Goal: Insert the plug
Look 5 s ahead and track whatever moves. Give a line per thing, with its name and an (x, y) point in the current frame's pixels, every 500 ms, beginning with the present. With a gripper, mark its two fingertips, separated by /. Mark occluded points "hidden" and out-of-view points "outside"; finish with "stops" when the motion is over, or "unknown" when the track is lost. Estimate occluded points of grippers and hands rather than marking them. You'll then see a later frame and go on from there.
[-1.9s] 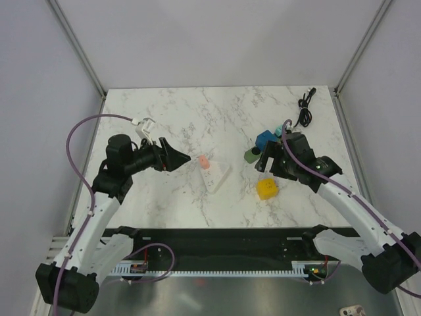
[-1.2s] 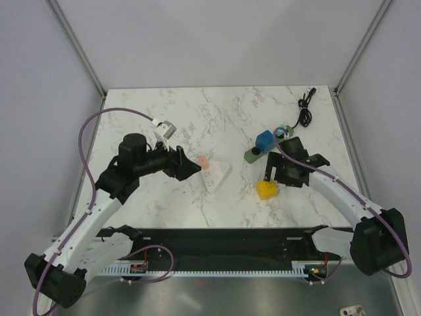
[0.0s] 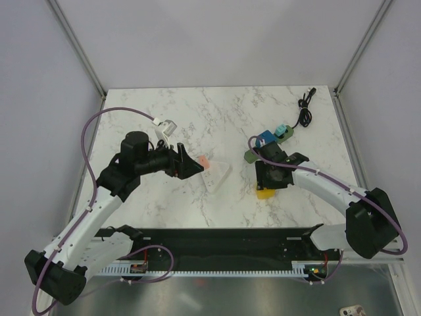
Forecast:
yellow cube plug: (266, 189) (247, 181) (227, 177) (223, 175) (222, 170) (216, 159) (215, 151) (214, 153) (213, 159) (218, 168) (221, 184)
robot's left gripper: (191, 162)/(203, 168) (194, 165)/(206, 172) (206, 171)/(217, 187) (216, 170)/(226, 189) (218, 173)/(226, 186) (208, 160)/(216, 160) (214, 158)/(216, 155) (214, 162)/(214, 158) (212, 165)/(212, 162) (201, 154)/(208, 162) (189, 155)/(195, 183)
robot's right gripper: (260, 188)/(273, 187) (241, 174)/(254, 174) (228, 176)/(238, 177) (224, 173)/(233, 175) (223, 170)/(234, 173) (242, 159)/(256, 144) (227, 171)/(236, 145) (209, 173)/(216, 144) (208, 170)/(214, 149) (215, 178)/(222, 161) (222, 194)/(224, 184)

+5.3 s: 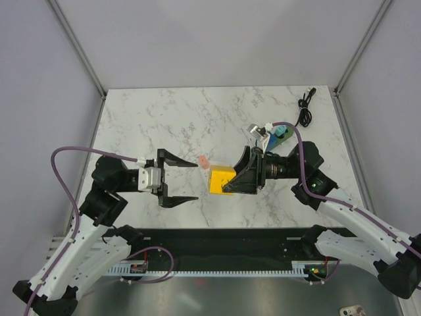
yellow cube plug: (222, 180) (216, 183) (216, 184) (213, 185) (210, 181) (209, 177) (210, 171) (211, 175) (212, 178) stops
robot's left gripper: (198, 165)/(199, 195) (207, 164)/(207, 195) (209, 165)/(208, 195) (213, 169)/(211, 198) (212, 173)/(211, 195) (210, 168)/(212, 186) (205, 161)/(213, 173) (208, 168)/(216, 178) (209, 170)/(217, 180) stops
robot's right gripper: (223, 188)/(221, 181) (220, 189)/(214, 185) (219, 191)/(212, 188) (217, 191)/(210, 190) (212, 189)/(207, 190) (218, 170)/(226, 163) (259, 161)/(281, 155) (269, 165)/(292, 160) stops

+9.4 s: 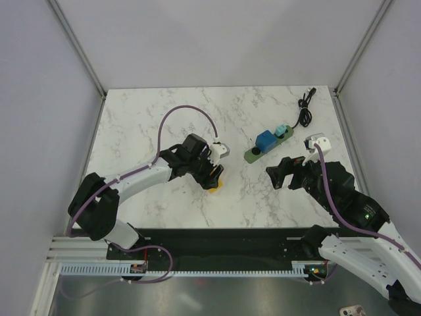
yellow cube plug: (212, 182) (215, 182) (218, 182) (220, 181) (223, 181) (231, 180) hidden hidden (233, 179) (231, 179) (229, 179)
white triangular power strip: (214, 175) (216, 175) (219, 174) (220, 173) (223, 172) (230, 172) hidden hidden hidden hidden (227, 171)
robot's left gripper: (210, 175)/(217, 186) (212, 175)/(219, 185) (214, 174)/(223, 185) (217, 173)/(225, 183) (222, 175)/(231, 185) (227, 173)/(237, 182) (230, 172)/(241, 181) (225, 173)/(237, 183) (219, 173)/(233, 184) (227, 171)/(232, 175) (225, 171)/(233, 177)

